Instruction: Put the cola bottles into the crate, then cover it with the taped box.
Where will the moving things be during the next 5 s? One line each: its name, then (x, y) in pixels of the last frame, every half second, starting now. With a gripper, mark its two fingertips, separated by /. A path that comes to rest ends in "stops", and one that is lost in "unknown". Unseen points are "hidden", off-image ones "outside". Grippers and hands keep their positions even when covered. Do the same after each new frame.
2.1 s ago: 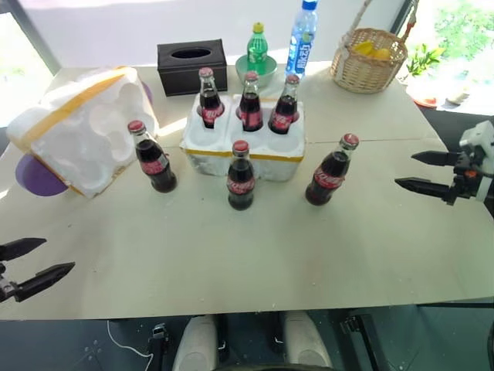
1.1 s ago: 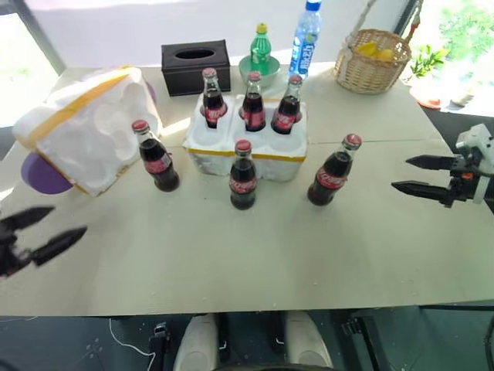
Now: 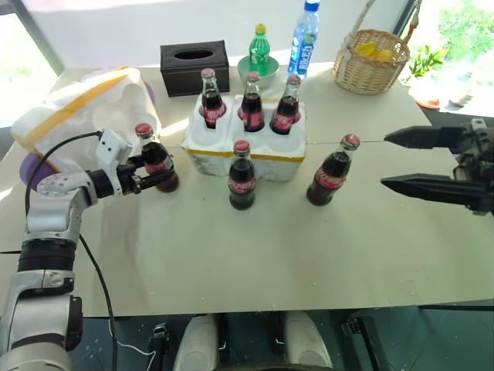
glass cola bottle: (157, 159) (149, 171) (213, 96) (257, 113) (262, 130) (259, 130) (255, 128) (259, 128) stops
glass cola bottle: (242, 178) (244, 177) (251, 176) (253, 176) (253, 176) (252, 176) (250, 175) (231, 135) (207, 85) (217, 108) (219, 122)
glass cola bottle: (332, 172) (334, 172) (343, 174) (345, 175) (345, 174) (343, 173) (340, 172) (343, 173) stops
white foam box with yellow tape: (88, 129) (90, 128) (98, 123) (100, 122) (100, 123) (98, 124) (95, 125) (99, 123) stops
left gripper: (159, 155)/(175, 172) (157, 169)/(170, 186) (223, 101)/(235, 117) (261, 107)/(263, 131) (249, 128)/(248, 159) (225, 148)/(227, 179) (252, 164)/(255, 192) (247, 132)/(256, 150) (226, 87)/(236, 102) (230, 106)/(239, 123) (219, 110)/(227, 134)
right gripper: (383, 138)/(380, 180) (377, 134)/(370, 175) (377, 141)/(367, 179) (382, 145)/(366, 183) (378, 145)/(363, 181) (371, 141)/(358, 177) (367, 147)/(355, 184) (368, 145)/(355, 182) (369, 142)/(356, 177) (368, 143)/(354, 177) (369, 147)/(351, 178)

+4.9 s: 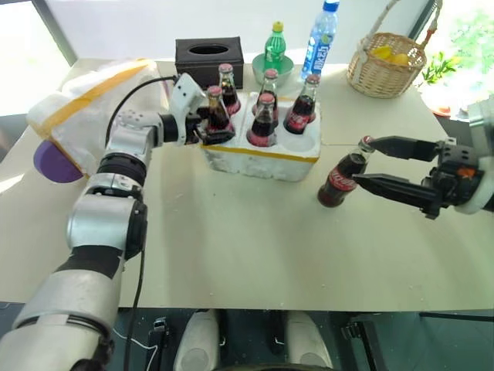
glass cola bottle: (262, 128) (261, 128) (256, 128) (253, 128) (253, 128) (252, 128) (246, 128) (251, 128) (252, 128) stops
glass cola bottle: (219, 121) (220, 123) (214, 124) (211, 123) (211, 123) (209, 123) (203, 125) (208, 124) (210, 124) stops
glass cola bottle: (345, 174) (343, 174) (340, 172) (347, 152) (335, 99) (293, 122) (285, 130) (290, 132) stops
white foam box with yellow tape: (100, 122) (99, 124) (95, 125) (92, 126) (91, 126) (89, 126) (83, 129) (90, 127) (91, 125) (93, 124) (127, 109)
left gripper: (227, 111)/(235, 134) (188, 107)/(194, 137) (212, 142)/(221, 177) (214, 141)/(222, 175) (211, 137)/(222, 171) (175, 140)/(190, 173) (92, 156)/(115, 185) (23, 156)/(47, 185) (34, 149)/(58, 185) (49, 152)/(67, 178) (79, 135)/(85, 147)
right gripper: (367, 143)/(351, 176) (377, 165)/(350, 185) (362, 175)/(334, 182) (349, 153)/(321, 159) (324, 108)/(297, 111) (311, 116)/(287, 128) (351, 92)/(326, 117) (327, 100)/(316, 140) (334, 109)/(320, 150) (345, 113)/(329, 152) (355, 112)/(337, 148)

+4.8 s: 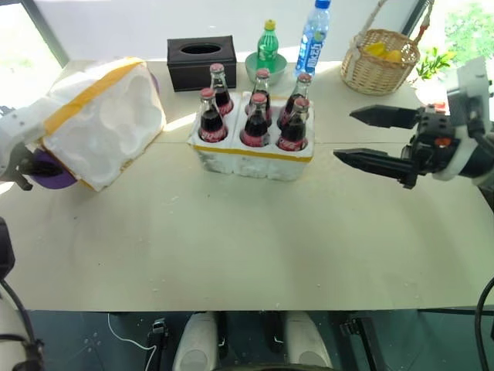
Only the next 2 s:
white foam box with yellow tape: (94, 122) (176, 89) (259, 56) (261, 80) (257, 99)
left gripper: (56, 160)/(63, 171) (113, 99)/(117, 111) (170, 37)/(170, 51) (183, 51)/(181, 65) (173, 82)/(169, 106)
right gripper: (349, 114)/(333, 152) (363, 108)/(342, 142) (377, 102)/(352, 131) (377, 94)/(351, 124) (374, 108)/(349, 137)

